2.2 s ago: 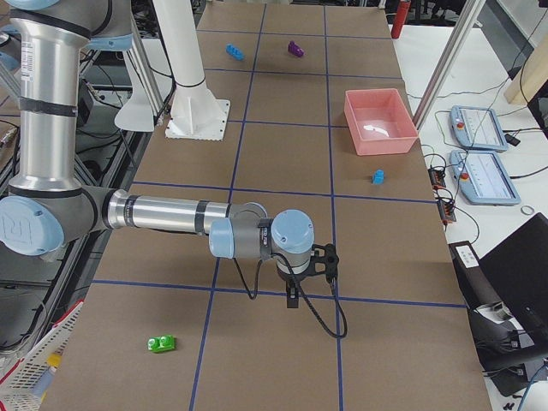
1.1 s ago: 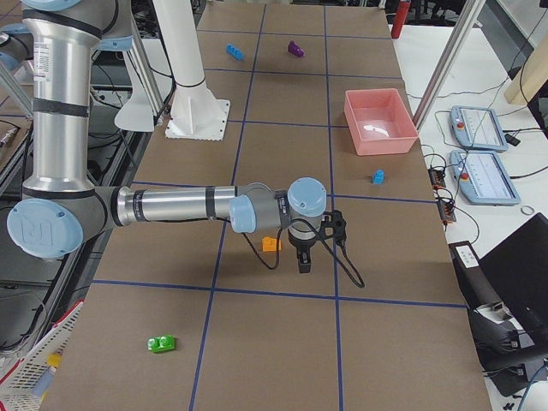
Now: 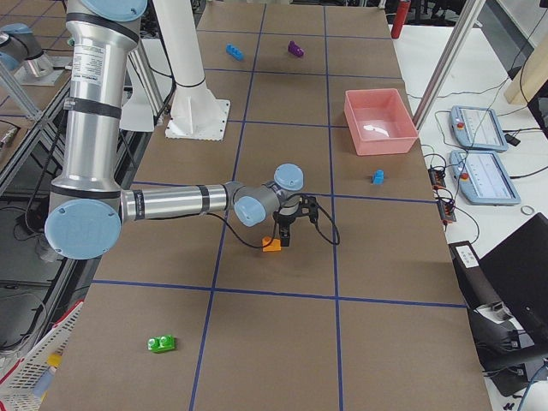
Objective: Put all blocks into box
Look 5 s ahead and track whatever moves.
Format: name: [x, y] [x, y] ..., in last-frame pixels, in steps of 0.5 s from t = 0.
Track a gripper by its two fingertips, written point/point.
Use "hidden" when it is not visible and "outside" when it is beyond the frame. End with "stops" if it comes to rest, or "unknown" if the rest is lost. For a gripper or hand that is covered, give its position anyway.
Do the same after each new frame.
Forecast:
orange block: [271, 245] [271, 245] [276, 236] [282, 227] [309, 195] [331, 155] [349, 125] [364, 105] [373, 97] [379, 96] [382, 99]
robot's left gripper: outside outside outside outside/[312, 5] [308, 16]/[301, 23] [301, 31]/[293, 38] [300, 40]/[292, 47] [300, 43]/[292, 50] [298, 46]/[292, 52] [296, 49]/[293, 51] [293, 46]/[291, 48]
robot's right gripper: [283, 222]/[284, 244] [269, 235]/[271, 256] [270, 242]/[270, 250] [277, 224]/[278, 233] [305, 192]/[305, 201] [331, 146]/[330, 154] [346, 116]/[345, 124] [365, 95]/[364, 102] [368, 94]/[368, 101] [376, 91]/[376, 98] [380, 96]/[381, 102]

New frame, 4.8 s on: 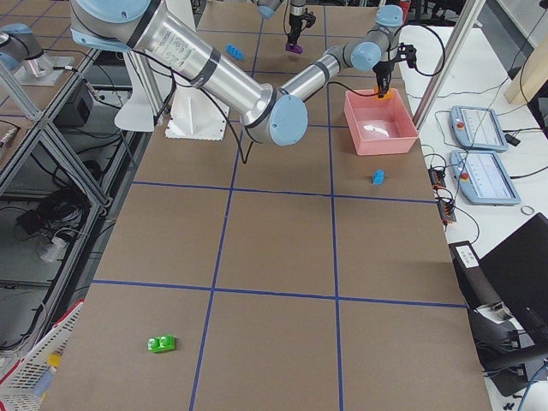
orange block: [384, 93] [378, 108] [373, 123] [372, 126] [372, 126] [372, 126] hidden hidden hidden hidden [372, 126]
purple block: [294, 48] [304, 39] [315, 31] [336, 45] [361, 65] [379, 81] [383, 90] [383, 95] [382, 101] [380, 107] [379, 114]
small blue block: [378, 177] [378, 177] [378, 177] [378, 177] [378, 177] [378, 177] [378, 177] [378, 177] [381, 170] [390, 148] [400, 126]
robot's left gripper: [293, 48]/[291, 51] [300, 39]/[298, 41] [312, 31]/[311, 33] [333, 36]/[334, 38] [359, 61]/[362, 62] [378, 82]/[382, 84] [380, 90]/[384, 92] [381, 91]/[384, 93] [380, 91]/[384, 94] [377, 81]/[386, 86] [356, 52]/[359, 61]
robot's right gripper: [379, 92]/[380, 98] [382, 102]/[384, 107] [382, 95]/[386, 108] [379, 103]/[386, 117] [375, 144]/[387, 158] [373, 162]/[385, 176] [374, 167]/[385, 181] [372, 171]/[382, 184] [376, 177]/[380, 183] [391, 159]/[394, 165] [401, 121]/[403, 128]

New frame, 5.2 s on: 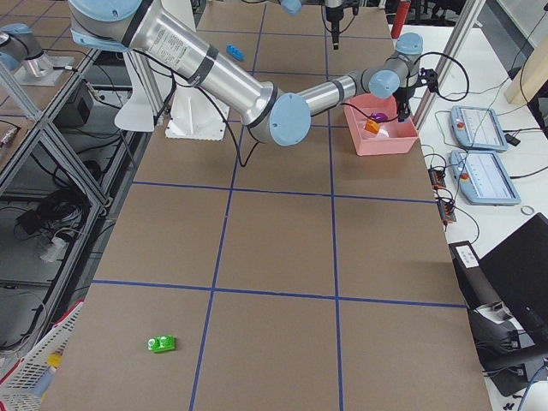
small blue block: [404, 116] [390, 116] hidden hidden hidden hidden hidden hidden hidden hidden hidden
long blue block: [235, 52] [235, 52] [235, 52] [235, 52] [235, 52] [235, 52] [234, 52] [234, 53] [232, 50] [237, 44] [244, 38]
robot's left gripper: [336, 40]/[336, 50] [304, 24]/[301, 34] [279, 29]/[273, 38] [258, 37]/[251, 45] [246, 38]/[237, 46] [238, 44]/[230, 52] [237, 48]/[228, 56] [234, 52]/[228, 58] [232, 53]/[229, 56] [232, 43]/[229, 46] [241, 42]/[238, 43]
robot's right gripper: [399, 115]/[401, 121] [385, 114]/[387, 120] [380, 116]/[381, 122] [383, 105]/[386, 119] [384, 90]/[386, 106] [370, 92]/[374, 107] [358, 110]/[364, 125] [354, 124]/[363, 139] [352, 147]/[365, 164] [316, 198]/[329, 220] [273, 236]/[282, 261]

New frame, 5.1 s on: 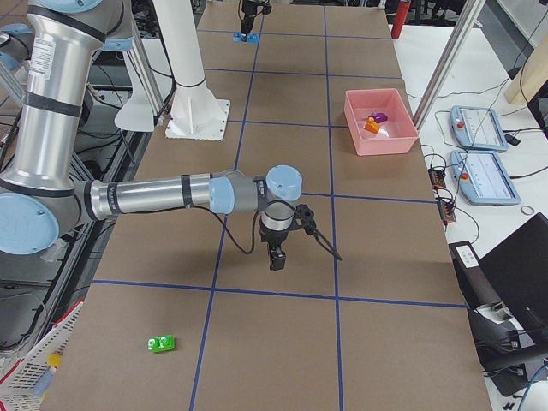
long blue block: [245, 37] [288, 46] [331, 56] [374, 66] [394, 80] [397, 86] [392, 102] [387, 119] [385, 127] stops
green block: [161, 343] [161, 343] [161, 343] [161, 343] [161, 343] [161, 343] [162, 345] [163, 347] [179, 337] [206, 319] [235, 296]
robot's left gripper: [245, 41]/[242, 43] [279, 40]/[278, 42] [320, 50]/[321, 51] [371, 69]/[374, 70] [391, 84]/[394, 85] [395, 88]/[398, 90] [391, 94]/[394, 96] [390, 93]/[395, 97] [388, 90]/[395, 97] [388, 88]/[396, 94] [371, 79]/[377, 85]
robot's right gripper: [266, 241]/[275, 267] [240, 262]/[248, 289] [224, 278]/[232, 306] [207, 289]/[213, 318] [195, 303]/[199, 334] [169, 317]/[171, 349] [155, 326]/[154, 358] [160, 332]/[160, 362] [159, 343]/[159, 355] [177, 326]/[178, 338] [238, 290]/[240, 301]

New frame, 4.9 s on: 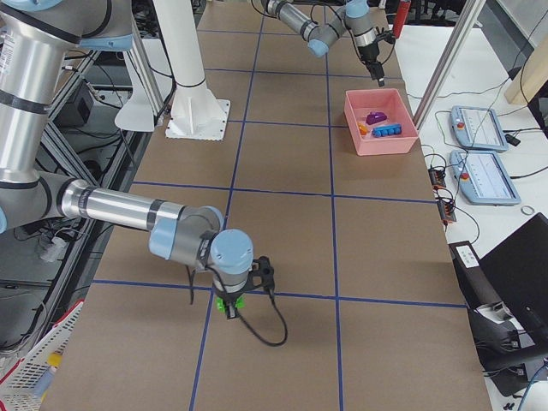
green block: [230, 302] [280, 244] [331, 185] [373, 137] [387, 124] [381, 128] [375, 132] [370, 136] stops
robot's left gripper: [374, 80]/[380, 86] [354, 60]/[359, 66] [342, 26]/[342, 35] [332, 7]/[328, 17] [326, 0]/[319, 10] outside/[314, 8] outside/[311, 7] outside/[310, 6] outside/[310, 2] outside outside
robot's right gripper: [228, 295]/[230, 307] [312, 231]/[316, 242] [352, 164]/[356, 173] [372, 132]/[375, 139] [385, 118]/[387, 124] [382, 109]/[384, 114] [384, 100]/[389, 114] [387, 97]/[398, 111] [366, 148]/[375, 168] [328, 220]/[333, 247] [299, 253]/[301, 283]

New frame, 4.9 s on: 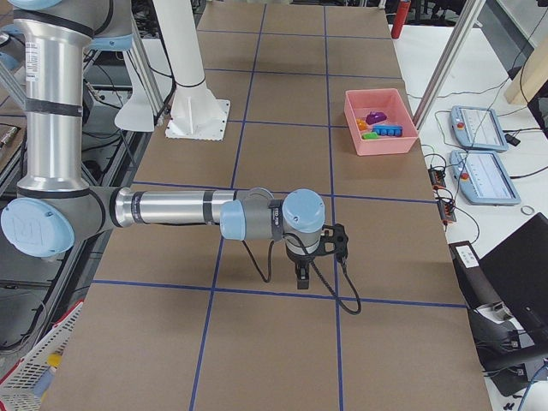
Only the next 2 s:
robot's right gripper: [301, 251]/[303, 281] [292, 260]/[291, 292] [293, 257]/[292, 289] [298, 247]/[298, 278] [296, 247]/[296, 278]

